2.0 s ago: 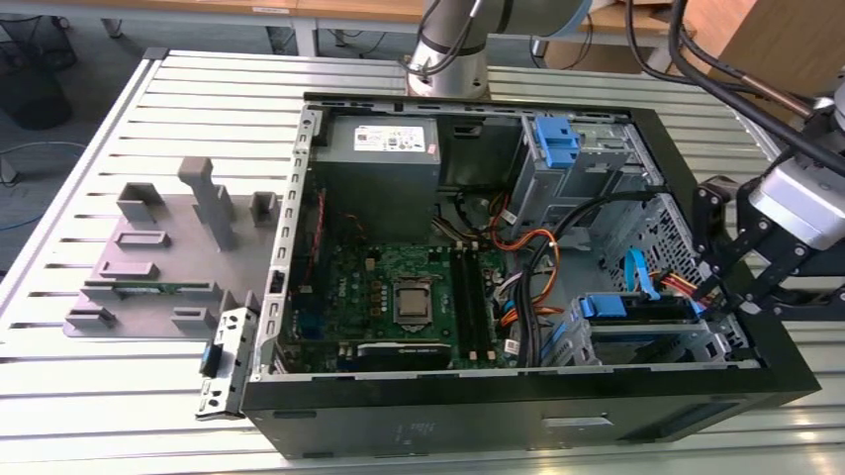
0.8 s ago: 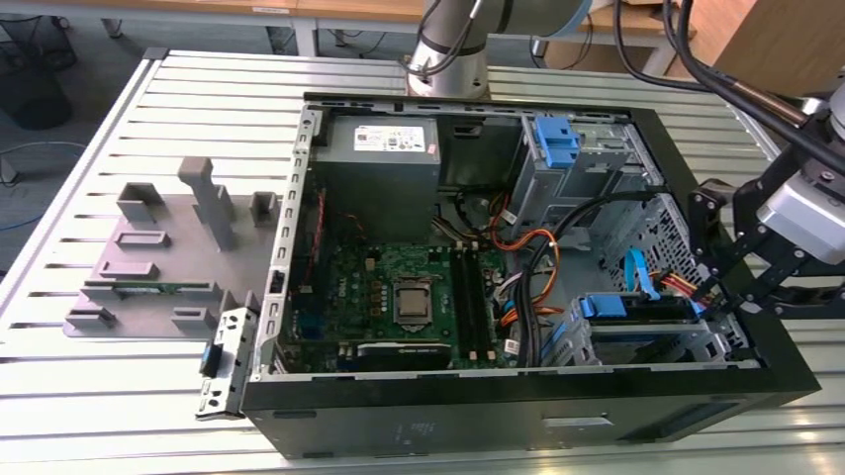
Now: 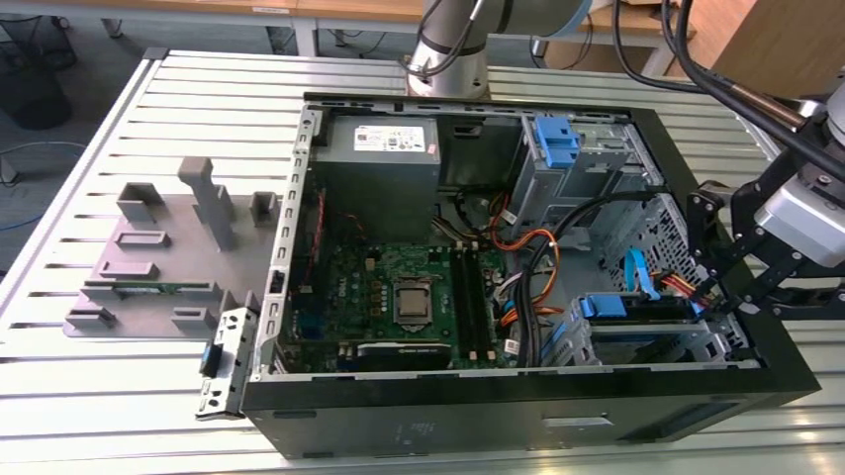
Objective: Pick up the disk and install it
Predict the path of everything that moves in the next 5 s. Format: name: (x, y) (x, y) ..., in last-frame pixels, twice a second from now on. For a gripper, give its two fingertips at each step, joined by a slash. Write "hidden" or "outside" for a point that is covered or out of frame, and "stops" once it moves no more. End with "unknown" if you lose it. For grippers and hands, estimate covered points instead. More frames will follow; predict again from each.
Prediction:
gripper: (702, 296)/(722, 312) (700, 296)/(720, 312) (700, 296)/(720, 312) (704, 300)/(714, 308) (705, 301)/(712, 307) stops

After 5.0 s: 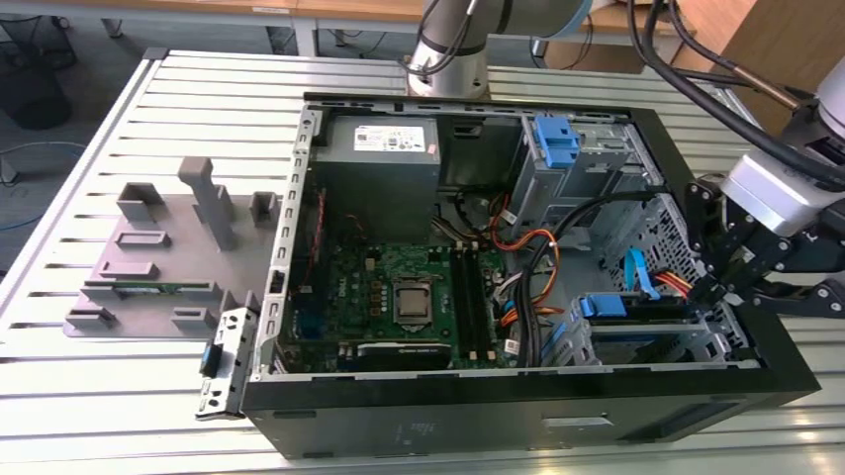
power cable connector: (695, 294) (692, 293) (690, 292) (688, 291) (686, 290) (682, 288) (679, 286) (676, 285) (671, 282) stops
gripper: (701, 296)/(708, 303) (701, 297)/(707, 303) (698, 297)/(703, 303) (693, 294)/(698, 301) (692, 294)/(698, 301) (690, 290)/(695, 296) (686, 288)/(691, 295) (683, 287)/(688, 294) (676, 280)/(680, 287) stops

